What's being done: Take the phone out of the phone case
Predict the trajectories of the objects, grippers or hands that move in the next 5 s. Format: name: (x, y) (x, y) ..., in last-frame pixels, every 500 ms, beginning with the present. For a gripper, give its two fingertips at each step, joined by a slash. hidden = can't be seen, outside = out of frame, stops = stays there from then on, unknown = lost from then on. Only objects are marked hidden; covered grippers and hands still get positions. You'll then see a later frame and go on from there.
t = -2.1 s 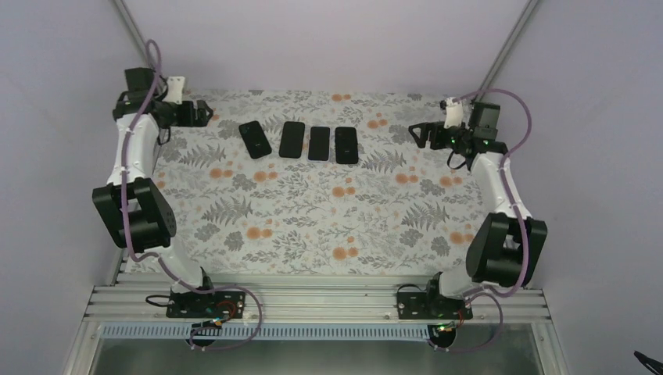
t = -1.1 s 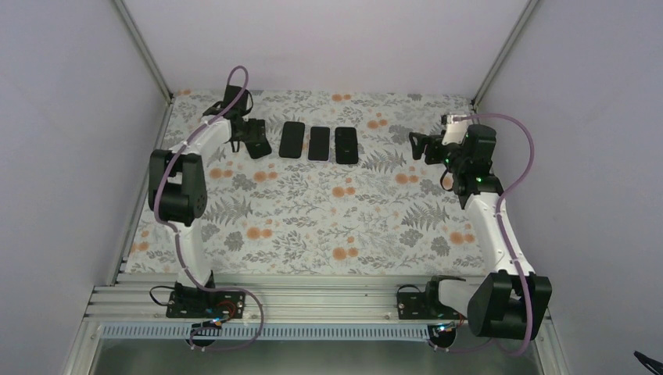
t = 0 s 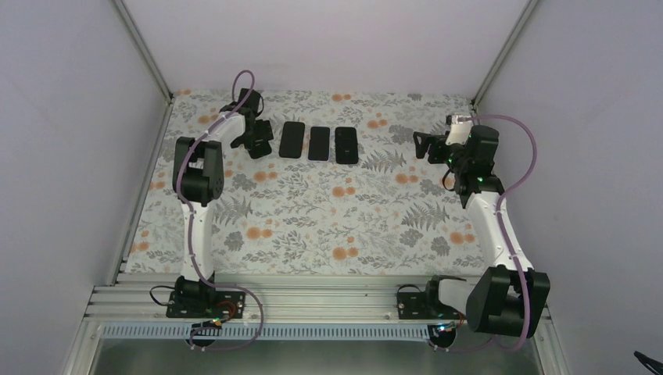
black smartphone: (255, 139) (255, 141) (256, 151) (255, 165) (256, 170) (256, 171) (256, 172) (255, 169) (258, 164) (281, 164) (314, 176)
black phone case: (255, 139) (255, 141) (256, 151) (255, 165) (256, 170) (256, 171) (256, 172) (255, 169) (258, 164) (281, 164) (314, 176)
robot's left gripper: (240, 143)/(268, 137) (242, 143)/(268, 138) (246, 150)/(269, 151) (245, 163)/(267, 169) (246, 165)/(266, 175) (243, 170)/(268, 181) (243, 170)/(265, 178) (241, 172)/(262, 180) (245, 162)/(265, 171) (274, 157)/(287, 170) (308, 170)/(312, 188)
robot's right gripper: (415, 134)/(445, 133) (415, 134)/(445, 133) (414, 134)/(444, 133) (412, 137)/(441, 136) (410, 138)/(439, 136) (409, 140)/(437, 137) (408, 143)/(436, 139) (403, 146)/(430, 139) (399, 142)/(424, 133) (396, 144)/(419, 121) (386, 166)/(397, 124)

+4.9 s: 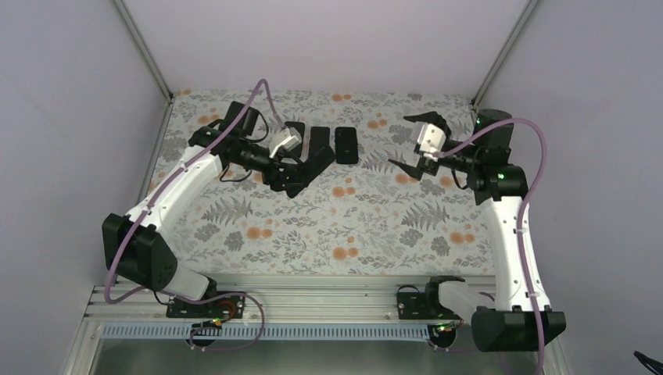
black smartphone: (310, 171) (331, 199) (336, 206) (340, 207) (337, 201) (335, 200) (333, 203) (332, 205) (329, 185) (326, 153) (330, 138)
black phone case: (310, 171) (331, 199) (336, 206) (340, 207) (337, 201) (335, 200) (333, 203) (332, 205) (329, 185) (326, 153) (330, 138)
robot's left gripper: (303, 166)/(308, 183) (326, 193)/(324, 214) (332, 201)/(328, 221) (332, 193)/(330, 218) (317, 156)/(321, 191) (312, 166)/(312, 205) (312, 194)/(310, 210) (309, 201)/(309, 205) (307, 188)/(308, 192) (307, 159)/(308, 163) (312, 143)/(313, 147)
robot's right gripper: (390, 159)/(404, 119) (365, 196)/(362, 160) (356, 203)/(352, 191) (358, 201)/(357, 198) (360, 197)/(359, 194) (353, 201)/(353, 198) (347, 201)/(347, 198) (345, 205)/(345, 196) (348, 180)/(354, 143) (366, 150)/(372, 120) (368, 149)/(368, 128)

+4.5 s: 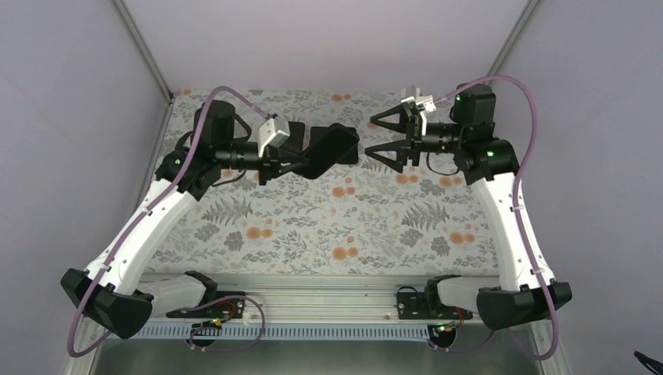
black smartphone: (326, 151) (331, 137) (335, 122) (338, 114) (340, 115) (341, 117) (347, 117) (350, 121) (351, 121) (353, 120) (353, 127)
black phone case: (326, 151) (331, 137) (335, 122) (338, 114) (340, 115) (341, 117) (347, 117) (350, 121) (351, 121) (353, 120) (353, 127)
robot's left gripper: (308, 157)/(308, 161) (313, 141)/(314, 145) (318, 129)/(319, 132) (323, 127)/(323, 129) (326, 129)/(326, 131) (323, 123)/(325, 133) (319, 134)/(318, 149) (319, 143)/(317, 156) (324, 147)/(323, 155) (324, 149)/(323, 154) (324, 146)/(324, 149)
robot's right gripper: (366, 150)/(371, 121) (368, 149)/(368, 129) (364, 129)/(362, 115) (351, 120)/(349, 114) (347, 114)/(346, 113) (346, 115)/(346, 114) (353, 113)/(353, 112) (356, 117)/(355, 116) stops

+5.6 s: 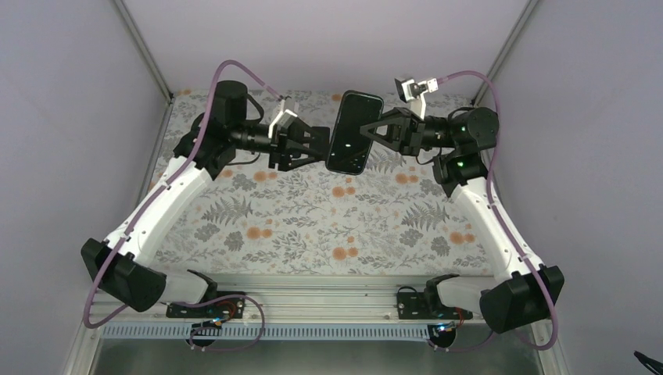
black smartphone: (354, 133) (356, 119) (356, 118) (355, 120) (356, 119) (357, 120) (358, 120) (358, 123) (356, 129) (360, 121) (361, 122)
black phone case: (354, 133) (356, 119) (356, 118) (355, 120) (356, 119) (357, 120) (358, 120) (358, 123) (356, 129) (360, 121) (361, 122)
robot's left gripper: (322, 138)/(321, 157) (310, 123)/(314, 159) (315, 136)/(317, 160) (326, 142)/(327, 156) (328, 145)/(328, 155) (329, 145)/(329, 152) (330, 149)/(329, 151) (330, 149)/(330, 151) (328, 138)/(329, 144) (325, 142)/(323, 164) (334, 142)/(334, 160)
robot's right gripper: (361, 127)/(360, 126) (362, 112)/(361, 111) (361, 116)/(360, 115) (361, 115)/(361, 114) (362, 115)/(361, 114) (362, 115)/(361, 114) (363, 117)/(362, 116) (363, 117)/(362, 116) (359, 126)/(358, 125) (367, 115)/(366, 115) (368, 117)/(367, 116)

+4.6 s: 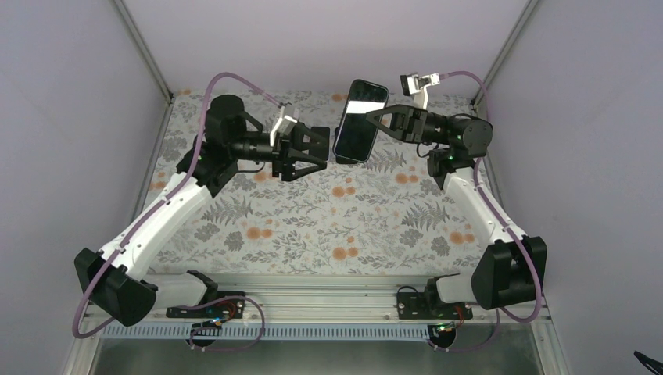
black smartphone: (360, 121) (361, 122) (361, 123) (362, 123) (363, 121) (366, 120) (365, 121) (363, 122) (356, 127) (348, 133) (342, 137)
black phone case: (360, 121) (361, 122) (361, 123) (362, 123) (363, 121) (366, 120) (365, 121) (362, 122) (356, 127) (348, 133) (342, 137)
robot's left gripper: (327, 143)/(325, 165) (334, 142)/(334, 160) (335, 142)/(334, 160) (335, 147)/(335, 156) (335, 148)/(335, 154) (337, 146)/(337, 151) (336, 142)/(337, 146) (331, 140)/(333, 146) (328, 137)/(330, 146) (328, 135)/(330, 145) (330, 144)/(331, 150)
robot's right gripper: (367, 115)/(366, 115) (368, 116)/(367, 116) (368, 117)/(367, 117) (368, 117)/(367, 117) (369, 117)/(368, 117) (372, 115)/(371, 115) (374, 116)/(372, 116) (369, 119)/(368, 118) (360, 124)/(359, 123) (352, 132)/(351, 131) (346, 135)/(345, 134)

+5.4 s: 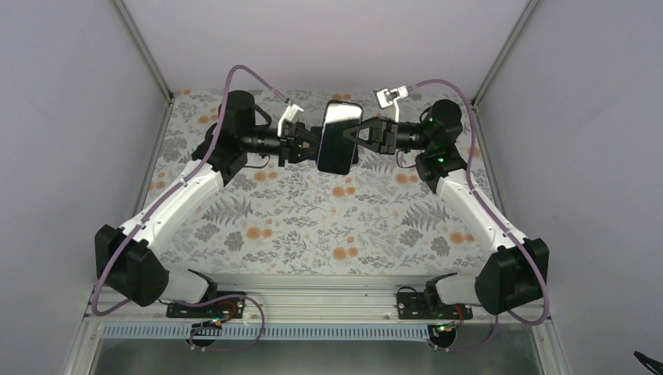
black smartphone: (340, 137) (333, 131) (318, 114) (316, 107) (318, 106) (321, 106) (326, 114) (331, 121) (333, 123) (337, 129) (346, 148)
black phone case: (339, 137) (333, 131) (318, 114) (316, 107) (318, 106) (321, 106) (326, 114) (331, 121) (325, 119) (316, 124) (306, 146)
robot's left gripper: (328, 147)/(328, 148) (323, 142)/(323, 143) (310, 126)/(310, 127) (307, 119)/(308, 120) (310, 119)/(311, 120) (313, 118)/(314, 119) (319, 121)/(319, 122) (324, 133)/(325, 135) (321, 132)/(322, 134) (306, 124)/(308, 125) (295, 151)/(297, 152)
robot's right gripper: (343, 134)/(342, 133) (347, 132)/(343, 127) (350, 130)/(347, 127) (340, 140)/(336, 140) (335, 140)/(332, 142) (332, 135)/(332, 139) (331, 135)/(331, 137) (333, 133)/(333, 134) (333, 134)/(333, 134) (335, 134)/(335, 134) (347, 154)/(347, 154)

